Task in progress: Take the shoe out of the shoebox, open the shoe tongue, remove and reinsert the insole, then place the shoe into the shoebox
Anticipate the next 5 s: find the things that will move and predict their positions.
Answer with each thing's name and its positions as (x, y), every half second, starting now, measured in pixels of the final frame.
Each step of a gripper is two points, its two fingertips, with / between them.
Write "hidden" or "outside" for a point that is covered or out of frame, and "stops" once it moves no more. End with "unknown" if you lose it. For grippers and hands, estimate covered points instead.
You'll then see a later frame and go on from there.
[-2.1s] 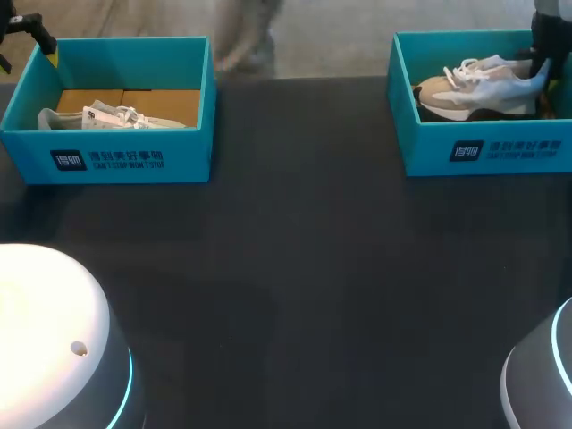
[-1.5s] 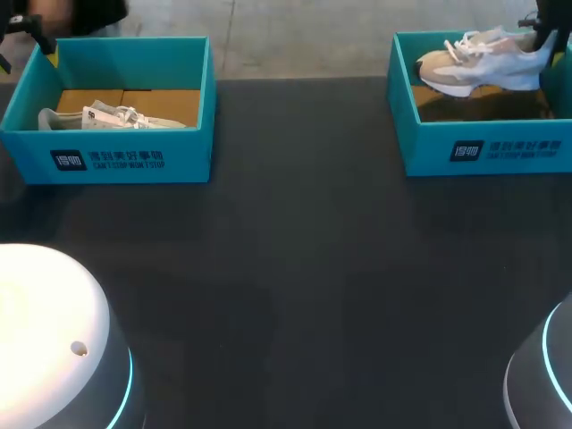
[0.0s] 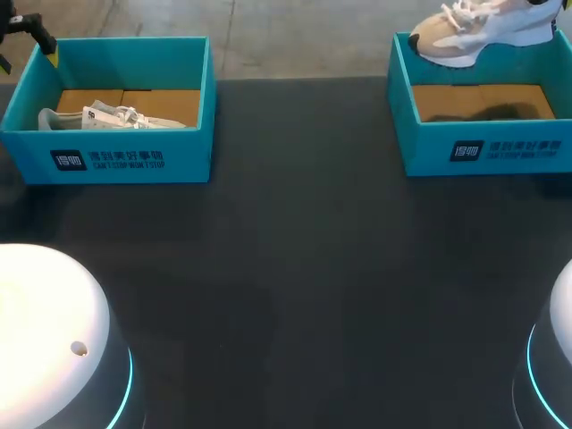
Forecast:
beige and white sneaker: (484, 29) (484, 29) (471, 34) (453, 45) (435, 57) (417, 68) (405, 77) (392, 90) (373, 110) (351, 137) (329, 164)
robot's left gripper: (53, 63)/(10, 70) (53, 63)/(10, 70) (53, 63)/(11, 70) (53, 63)/(11, 70) (53, 63)/(11, 70) (51, 57)/(8, 69) (55, 51)/(11, 68) (57, 48)/(14, 72) (53, 55)/(13, 83) (44, 63)/(10, 98) (46, 69)/(13, 104)
robot's right gripper: (555, 8)/(564, 6) (555, 8)/(564, 7) (542, 12)/(551, 10) (516, 26)/(525, 24) (493, 41)/(502, 39) (486, 46)/(495, 44) (480, 53)/(489, 50) (473, 66)/(482, 64) (454, 84)/(464, 82) (434, 110)/(444, 108) (420, 132)/(429, 130)

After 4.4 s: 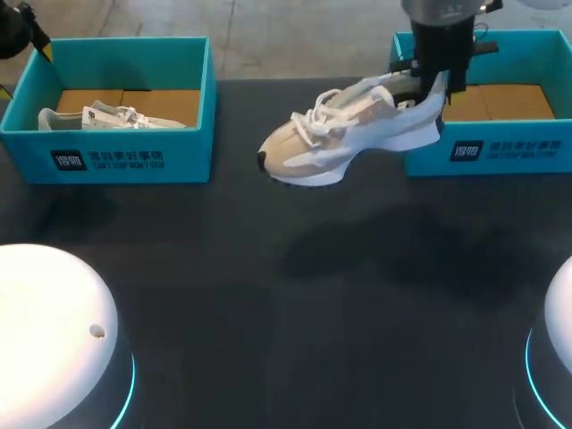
beige and white sneaker: (355, 131) (333, 159) (312, 186) (294, 208) (292, 206) (279, 213) (266, 229) (266, 248) (270, 261) (274, 265) (275, 265)
robot's right gripper: (437, 105)/(447, 103) (423, 129)/(432, 127) (403, 147)/(413, 146) (381, 173)/(391, 171) (380, 173)/(390, 171) (369, 172)/(378, 170) (346, 191)/(354, 189) (343, 219)/(351, 218) (346, 234)/(354, 233) (348, 243)/(357, 242) (327, 237)/(372, 231)

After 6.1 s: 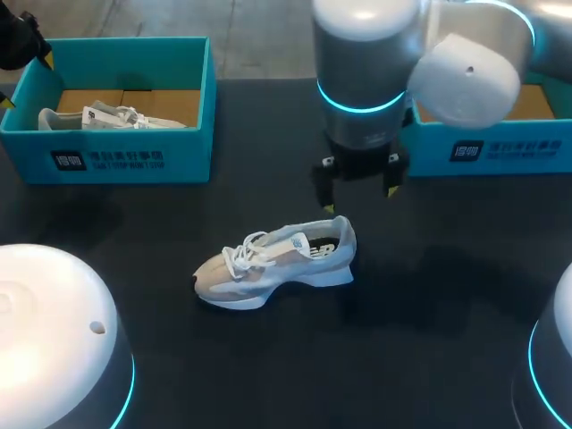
robot's right gripper: (334, 208)/(383, 193) (335, 208)/(384, 194) (333, 200)/(374, 175) (359, 193)/(383, 155) (384, 190)/(395, 148) (386, 192)/(397, 150) (387, 193)/(398, 150) (387, 195)/(397, 152) (400, 209)/(402, 165) (407, 239)/(403, 195) (408, 259)/(407, 215)

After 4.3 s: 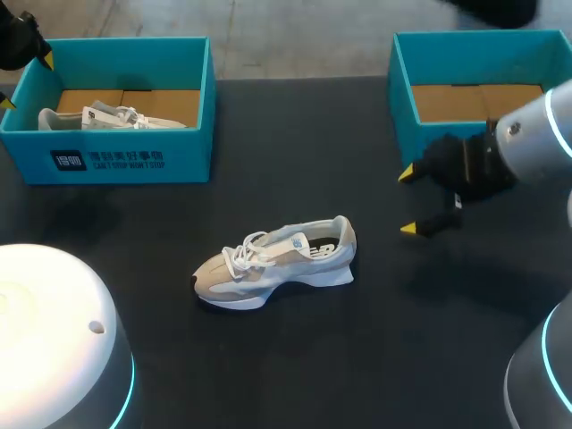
robot's right gripper: (405, 228)/(404, 183) (407, 253)/(405, 209) (411, 261)/(409, 218) (410, 257)/(409, 216) (410, 258)/(410, 216) (407, 260)/(406, 218) (387, 256)/(383, 216) (366, 257)/(359, 219) (350, 261)/(341, 223) (341, 266)/(331, 229) (329, 273)/(319, 236)

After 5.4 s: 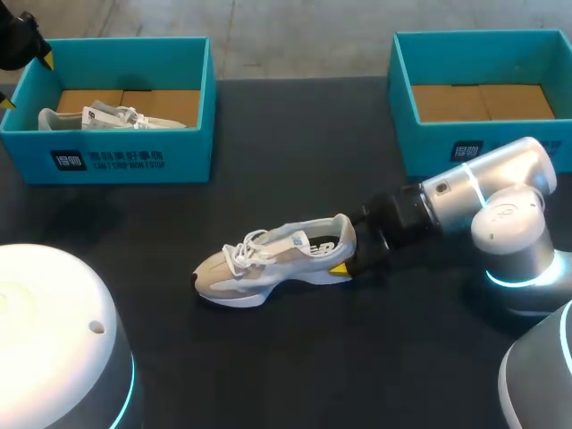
beige and white sneaker: (275, 262) (284, 261) (293, 261) (301, 260) stops
robot's left gripper: (46, 69)/(13, 105) (46, 69)/(13, 105) (46, 69)/(13, 105) (46, 69)/(13, 105) (46, 69)/(13, 105) (42, 72)/(24, 112) (55, 76)/(64, 119) (84, 99)/(113, 137) (113, 134)/(151, 165) (123, 137)/(161, 168) (123, 137)/(161, 168)
robot's right gripper: (329, 271)/(321, 240) (343, 271)/(340, 239) (352, 277)/(351, 244) stops

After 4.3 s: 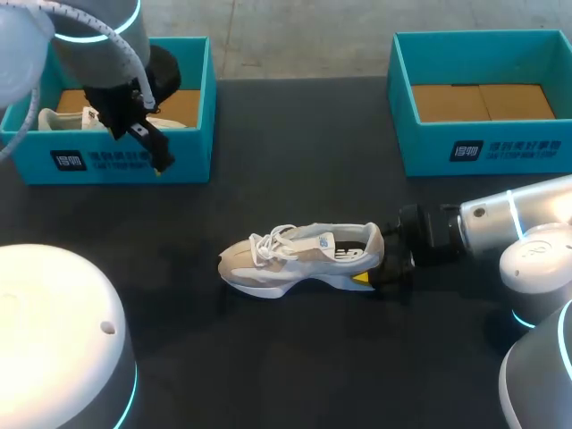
robot's left gripper: (122, 138)/(160, 169) (123, 137)/(161, 168) (123, 137)/(161, 168) (138, 153)/(181, 178) (167, 175)/(218, 183) (209, 188)/(259, 193) (245, 204)/(293, 211) (268, 219)/(315, 230) (286, 222)/(332, 235) (291, 229)/(337, 240) (284, 234)/(330, 245)

